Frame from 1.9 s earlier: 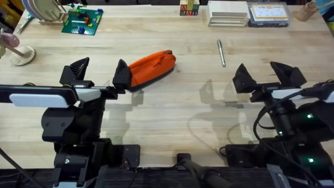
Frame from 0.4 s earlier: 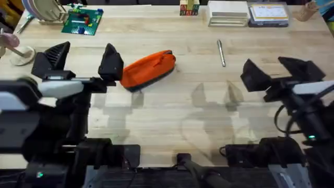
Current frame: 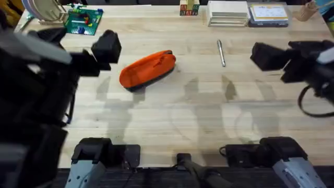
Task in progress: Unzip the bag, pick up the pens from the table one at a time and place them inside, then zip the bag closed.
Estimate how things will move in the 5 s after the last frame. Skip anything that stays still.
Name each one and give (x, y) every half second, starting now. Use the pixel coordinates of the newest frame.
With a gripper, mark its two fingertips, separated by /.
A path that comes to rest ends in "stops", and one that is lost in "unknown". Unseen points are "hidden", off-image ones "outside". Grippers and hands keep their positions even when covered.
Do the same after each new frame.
left gripper: (67, 28)/(109, 30) (79, 5)/(115, 6) (97, 20)/(126, 30) (97, 32)/(123, 50) (97, 44)/(120, 69) (99, 48)/(120, 72) (102, 52)/(120, 75) (107, 60)/(121, 80) (117, 65)/(127, 82) (121, 68)/(125, 77) (123, 70)/(125, 74)
right gripper: (255, 43)/(289, 43) (258, 32)/(293, 25) (258, 33)/(293, 25) (258, 33)/(293, 25) (258, 33)/(293, 25) (258, 33)/(293, 25) (258, 33)/(293, 25) (258, 33)/(293, 25) (258, 33)/(293, 25) (258, 33)/(293, 25) (251, 33)/(285, 25)

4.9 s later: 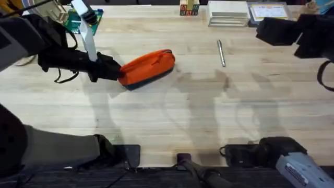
right gripper: (257, 33)/(292, 25) (228, 32)/(260, 25) (174, 43)/(204, 33) (152, 58)/(178, 46) (139, 57)/(165, 49) (142, 58)/(167, 53) (158, 57)/(161, 55) (153, 60)/(156, 58) (148, 62)/(151, 61) (143, 65)/(146, 64) (133, 65)/(137, 64)

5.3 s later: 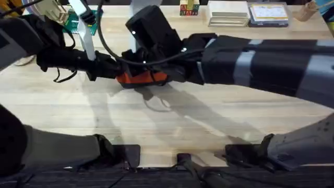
left gripper: (121, 68)/(123, 72) (121, 68)/(123, 72) (122, 68)/(123, 72) (122, 68)/(123, 72) (119, 62)/(128, 79) (116, 58)/(126, 80) (113, 53)/(124, 78) stops
right gripper: (126, 65)/(129, 64) (121, 65)/(125, 63) (106, 84)/(137, 62) (124, 68)/(152, 53) (128, 69)/(156, 54) (139, 73)/(158, 51) (147, 67)/(156, 54) (150, 65)/(154, 58) (150, 67)/(153, 62) (150, 69)/(153, 65) (150, 73)/(152, 64)

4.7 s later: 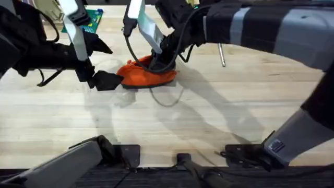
right gripper: (150, 69)/(152, 66) (150, 75)/(152, 63) (150, 80)/(152, 59) (150, 79)/(156, 53) (188, 42)/(205, 24) (216, 35)/(237, 21) (225, 31)/(251, 25) (222, 34)/(250, 31) (213, 47)/(241, 47) (208, 55)/(234, 55) (214, 57)/(229, 57)

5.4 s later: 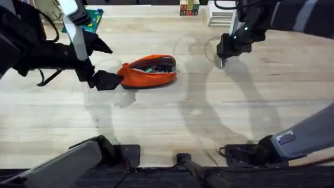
silver pen: (222, 53) (217, 26) hidden hidden hidden hidden hidden (157, 70) stops
left gripper: (113, 53)/(124, 78) (113, 53)/(124, 78) (113, 52)/(124, 77) (112, 52)/(124, 77) (112, 52)/(124, 77) (112, 52)/(124, 77) (108, 55)/(119, 79) (104, 61)/(113, 84) (111, 68)/(115, 90) stops
right gripper: (220, 57)/(224, 57) (215, 33)/(220, 33) (191, 49)/(194, 47) (166, 64)/(168, 61) (155, 72)/(156, 68) (158, 80)/(154, 61) (154, 81)/(157, 55) (145, 74)/(162, 55) (136, 70)/(160, 55) (123, 66)/(148, 51) (106, 68)/(133, 52)

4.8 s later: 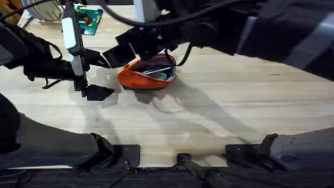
left gripper: (111, 68)/(115, 90) (111, 68)/(115, 90) (111, 68)/(115, 90) (111, 68)/(115, 90) (111, 68)/(115, 91) (111, 68)/(115, 91) (114, 62)/(119, 85) (121, 60)/(127, 83) (126, 63)/(129, 80) (126, 66)/(128, 75) (127, 65)/(129, 73)
right gripper: (108, 65)/(135, 50) (103, 73)/(130, 56) (106, 79)/(131, 60) (115, 75)/(128, 64) (121, 70)/(126, 65) (123, 66)/(126, 64) (123, 64)/(126, 62) (123, 63)/(126, 61) (124, 63)/(127, 61) (139, 59)/(142, 57) (160, 53)/(163, 51)

